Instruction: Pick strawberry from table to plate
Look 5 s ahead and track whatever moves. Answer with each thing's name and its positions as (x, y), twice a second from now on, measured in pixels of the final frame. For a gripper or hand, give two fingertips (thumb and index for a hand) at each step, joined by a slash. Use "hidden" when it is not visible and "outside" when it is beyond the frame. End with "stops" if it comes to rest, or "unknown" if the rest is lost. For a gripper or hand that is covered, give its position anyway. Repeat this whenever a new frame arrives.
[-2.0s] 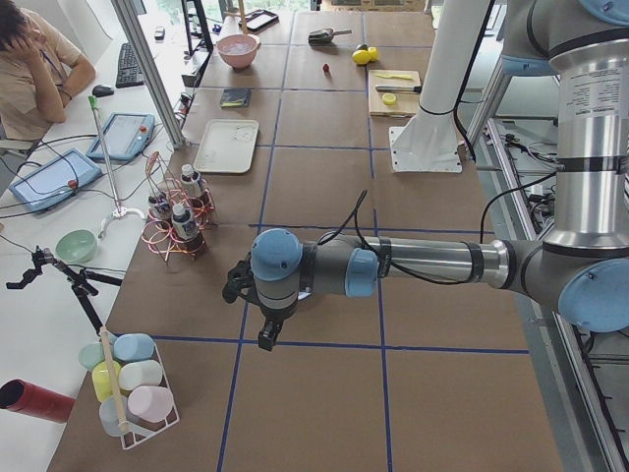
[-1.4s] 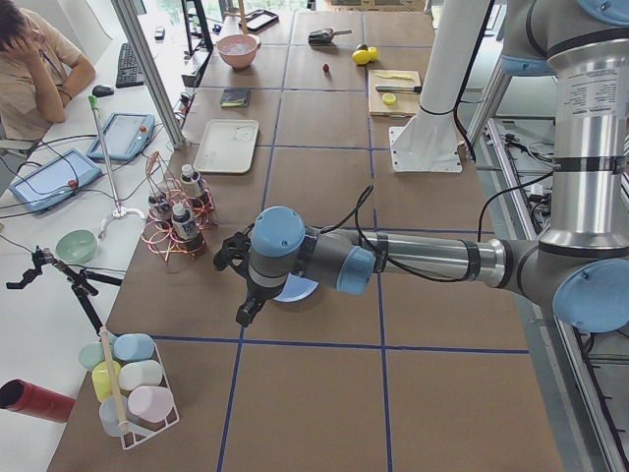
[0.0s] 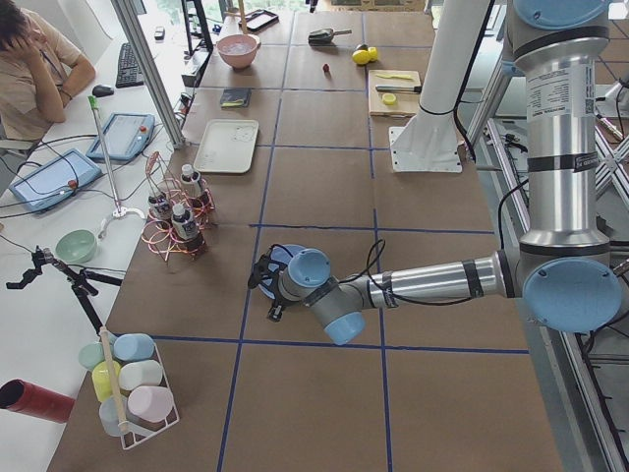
blue plate: (288, 273) (288, 273) (291, 260) (294, 236) (301, 175) (309, 142) (317, 138) stops
robot's left gripper: (272, 312)/(282, 292) (286, 309)/(293, 291) (290, 304)/(294, 294) (284, 265)/(284, 264) (284, 195)/(285, 193) (315, 154)/(315, 153) (319, 154)/(319, 153) (317, 159)/(317, 158) (317, 161)/(317, 158) (311, 167)/(313, 154) (280, 173)/(288, 154)

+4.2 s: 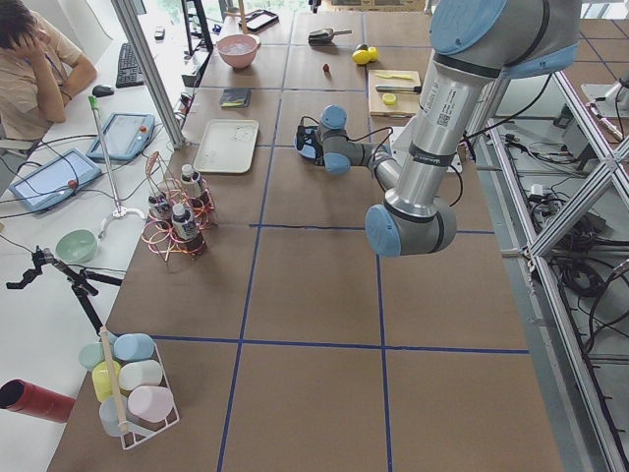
red strawberry: (326, 68) (326, 68) (326, 68) (326, 68) (326, 68) (326, 68) (326, 68) (326, 68) (324, 69) (317, 72) (316, 91)
robot's left gripper: (316, 164)/(317, 156) (300, 170)/(305, 151) (259, 189)/(271, 171) (237, 264)/(251, 238) (263, 325)/(275, 293) (273, 341)/(284, 306) (272, 340)/(283, 305) stops
robot's right gripper: (316, 18)/(312, 11) (314, 18)/(309, 11) (307, 16)/(302, 12) (306, 22)/(300, 18) (308, 40)/(303, 34) (315, 59)/(311, 50) (320, 70)/(315, 61) (327, 75)/(321, 67) (327, 76)/(324, 72) (320, 77)/(317, 75) (310, 93)/(309, 90)

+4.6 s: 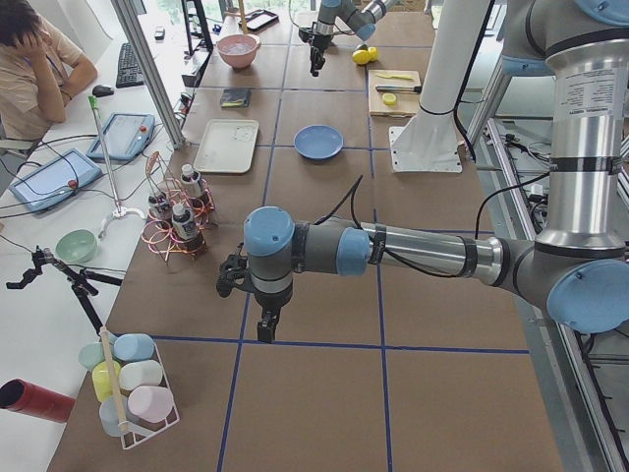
red strawberry: (316, 73) (317, 98) (318, 123) (318, 143) stops
human hand on the left: (15, 45)/(21, 33) (16, 45)/(22, 33) (17, 45)/(23, 33) (18, 45)/(24, 33) (19, 45)/(24, 33) (20, 46)/(26, 34) (21, 46)/(27, 34) (26, 46)/(33, 34) (38, 45)/(47, 32) (28, 40)/(36, 27) (22, 38)/(28, 25)
human hand on the right: (40, 30)/(35, 21) (41, 31)/(37, 21) (42, 31)/(38, 21) (43, 31)/(39, 22) (44, 31)/(40, 22) (45, 32)/(42, 22) (46, 33)/(43, 23) (50, 35)/(48, 25) (60, 41)/(60, 30) (53, 35)/(50, 25) (49, 32)/(45, 23)
robot's right gripper: (316, 79)/(314, 77) (310, 102)/(309, 98) (313, 140)/(312, 135) (317, 151)/(316, 146) (315, 149)/(314, 144) (314, 149)/(313, 141) (296, 126)/(294, 112) (274, 69)/(268, 58) (292, 33)/(285, 22) (313, 19)/(308, 8) (316, 19)/(313, 10)

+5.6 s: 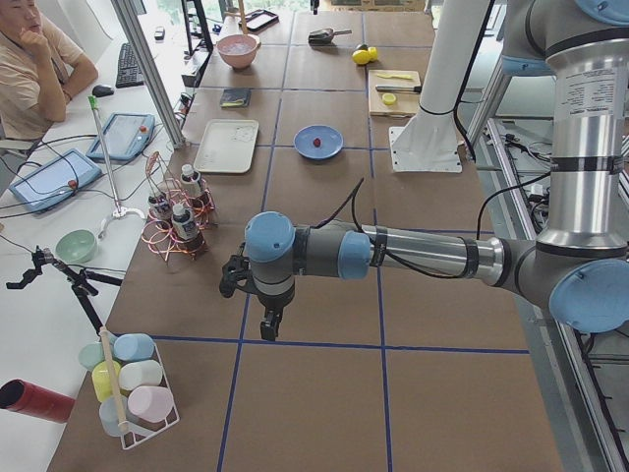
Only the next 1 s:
human hand on the left: (22, 41)/(23, 29) (12, 32)/(14, 21) (5, 26)/(8, 15)

